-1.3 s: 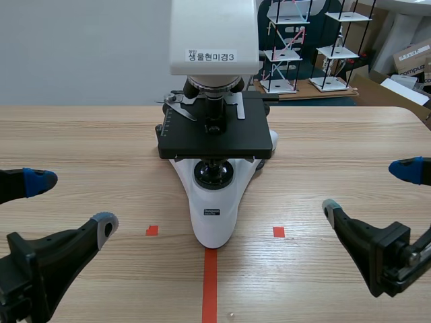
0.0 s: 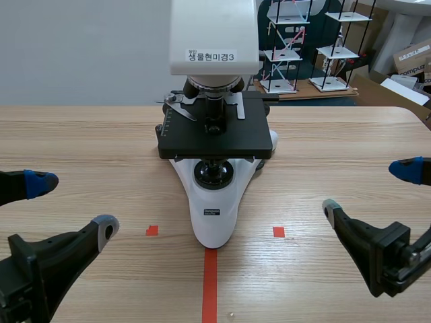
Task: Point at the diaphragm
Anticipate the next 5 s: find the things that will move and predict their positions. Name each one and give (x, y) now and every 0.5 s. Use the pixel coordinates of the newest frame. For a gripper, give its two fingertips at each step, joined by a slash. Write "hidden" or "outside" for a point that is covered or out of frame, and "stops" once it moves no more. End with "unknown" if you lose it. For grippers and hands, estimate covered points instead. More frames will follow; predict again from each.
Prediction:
robot's left gripper: (62, 188)/(112, 223) (59, 184)/(111, 217) (65, 176)/(81, 185) (84, 240)/(84, 241) (120, 242)/(121, 242) (171, 221)/(172, 221) (190, 197)/(190, 197) (176, 185)/(177, 186) (181, 185)/(181, 185) stops

